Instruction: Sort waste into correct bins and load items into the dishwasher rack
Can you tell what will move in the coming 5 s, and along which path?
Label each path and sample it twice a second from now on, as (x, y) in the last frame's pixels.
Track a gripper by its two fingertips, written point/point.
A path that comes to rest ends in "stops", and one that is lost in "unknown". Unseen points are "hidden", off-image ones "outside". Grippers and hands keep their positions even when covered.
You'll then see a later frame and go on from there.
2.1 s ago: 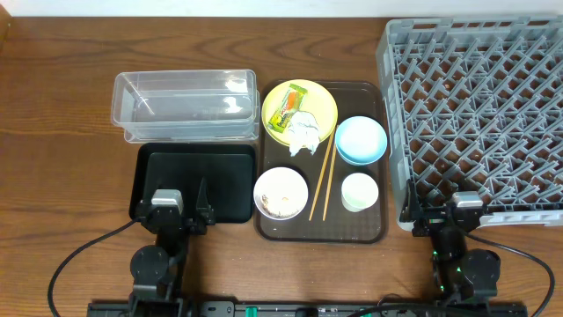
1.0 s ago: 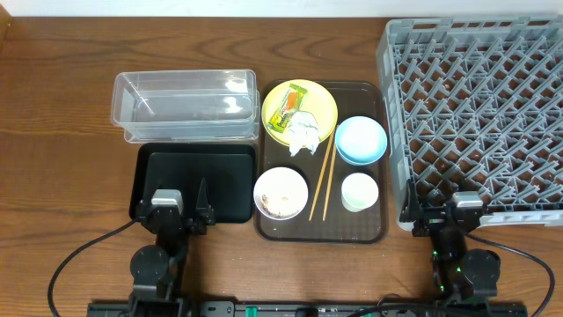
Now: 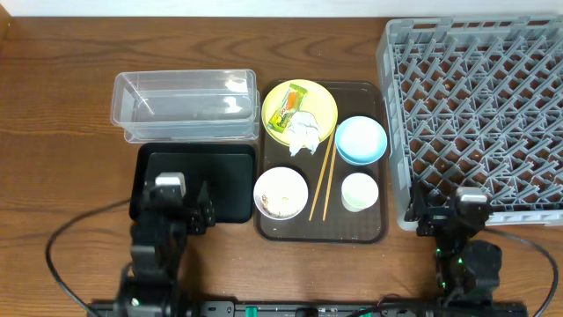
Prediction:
crumpled white napkin: (303, 133) (303, 133) (303, 133) (303, 133) (304, 132) (290, 102) (258, 96) (217, 112) (208, 115) stops
green and orange snack wrapper: (287, 107) (287, 107) (287, 107) (287, 107) (287, 107) (291, 110) (294, 111) (294, 111) hidden hidden (284, 70)
robot's left gripper: (166, 185)/(205, 184) (170, 172)/(210, 170) (199, 136)/(236, 135) (274, 110)/(307, 119) (289, 138)/(313, 145) (297, 127)/(299, 127) (214, 82)/(223, 82) (250, 94)/(274, 100) (276, 117)/(301, 133) (279, 120)/(293, 129) (281, 113)/(283, 114)
robot's right gripper: (417, 181)/(464, 183) (421, 167)/(470, 170) (418, 157)/(467, 159) stops

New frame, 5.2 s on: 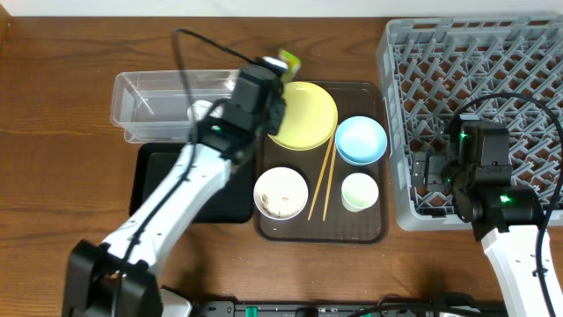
green and orange snack wrapper: (284, 70) (226, 86) (217, 99) stops
pale pink bowl: (281, 193) (281, 193) (281, 193) (281, 193) (281, 193) (280, 190) (254, 173) (236, 168) (230, 175) (227, 173) (224, 165)
leftover rice: (280, 199) (280, 199) (280, 199) (280, 199) (280, 199) (279, 196) (252, 180) (228, 181) (216, 196) stops
robot's left gripper: (268, 96)/(269, 97) (201, 96)/(220, 91) (243, 125)/(270, 123) (298, 183)/(320, 188) (305, 194)/(316, 197) (306, 198)/(307, 199) (292, 173)/(293, 173) (245, 163)/(246, 163) (222, 163)/(222, 163) (217, 159)/(217, 158) (212, 150)/(212, 150)

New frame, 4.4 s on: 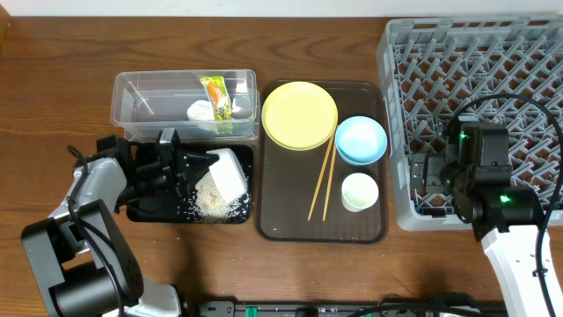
pale pink bowl: (228, 174) (225, 167) (221, 159) (248, 164) (283, 179) (291, 175) stops
white cup: (359, 192) (359, 192) (359, 192) (359, 192) (359, 192) (359, 192) (357, 189) (334, 146) (332, 135) (339, 139) (341, 139)
robot's left gripper: (217, 159)/(217, 158) (213, 151)/(212, 150) (213, 150)/(213, 150) (267, 165)/(268, 165) (304, 187)/(307, 188) (318, 157)/(335, 167) (338, 183)/(352, 193) (334, 167)/(335, 168) (320, 120)/(320, 120) (330, 139)/(330, 139) (329, 141)/(330, 140)
robot's right gripper: (416, 161)/(464, 162) (416, 161)/(464, 162) (416, 161)/(464, 162) (416, 161)/(464, 162) (416, 161)/(464, 162) (416, 161)/(464, 162) (416, 161)/(464, 162) (415, 159)/(463, 161) (353, 161)/(380, 142) (343, 158)/(351, 128) (344, 156)/(349, 135)

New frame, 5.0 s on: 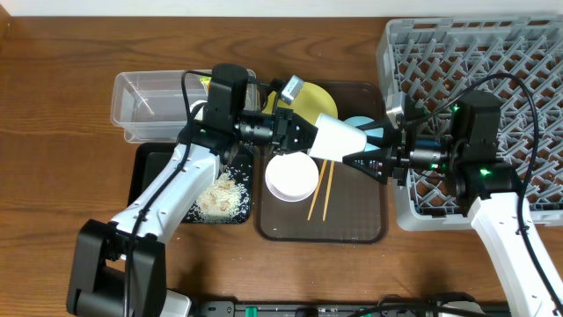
white cup: (337, 139) (397, 137) (457, 136) (481, 167) (472, 172) (472, 171) hidden hidden (475, 171) stops
light blue bowl: (361, 140) (361, 140) (361, 140) (361, 140) (361, 140) (361, 140) (361, 140) (361, 140) (358, 142) (351, 145) (371, 101)
wooden chopstick: (331, 173) (331, 173) (331, 173) (331, 173) (331, 173) (331, 173) (331, 173) (331, 173) (328, 173) (320, 173) (318, 173)
robot's left gripper: (329, 141)/(330, 141) (294, 143)/(313, 140) (221, 131)/(253, 131) (214, 133)/(247, 132) (214, 138)/(247, 137) (215, 152)/(247, 150) stops
robot's right gripper: (344, 156)/(349, 135) (358, 148)/(372, 136) (456, 146)/(482, 150) (478, 168)/(504, 176) (461, 164)/(501, 178) (419, 113)/(453, 115) (368, 134)/(401, 132) (361, 136)/(391, 134) (360, 145)/(387, 143) (372, 145)/(377, 145) (379, 141)/(379, 141)

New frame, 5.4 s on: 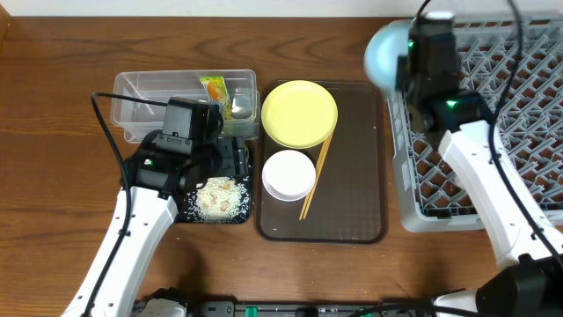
pale pink bowl: (289, 175) (289, 175) (289, 175) (289, 175) (289, 175) (289, 175) (291, 170) (329, 98) (419, 35) (489, 33) (491, 52)
light blue bowl: (392, 56) (450, 12) (464, 25) (436, 38) (427, 52) (417, 66) (413, 72) hidden (413, 72) stops
robot's left gripper: (215, 153)/(247, 152) (215, 153)/(247, 151) (215, 153)/(247, 151) (215, 153)/(247, 152) (215, 153)/(247, 151) (181, 172)/(219, 164) (161, 176)/(198, 160) stops
robot's right gripper: (428, 56)/(428, 56) (499, 7)/(499, 7) (476, 29)/(476, 29) (451, 47)/(451, 47) (420, 76)/(435, 74) (340, 118)/(363, 113) (307, 169)/(312, 168) (331, 132)/(331, 132) (483, 10)/(483, 10) (521, 29)/(521, 29) (514, 50)/(514, 50)

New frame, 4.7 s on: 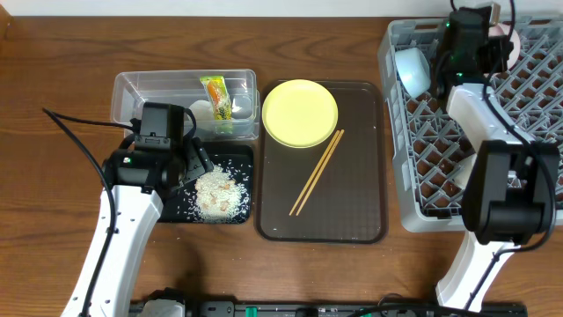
pale pink bowl: (502, 47) (483, 56) (466, 63) stops
wooden chopstick: (320, 173) (320, 173) (320, 173) (320, 173) (320, 173) (320, 173) (328, 177) (337, 179) (394, 144) (410, 140) (413, 145)
robot's right gripper: (513, 46)/(513, 46) (500, 53)/(504, 53) (458, 73)/(476, 70) (366, 106)/(387, 104) (316, 165)/(335, 167) (316, 174)/(333, 177) (327, 181)/(333, 182) (334, 188)/(334, 188) (392, 145)/(392, 145) (410, 141)/(424, 140) (360, 129)/(378, 126)

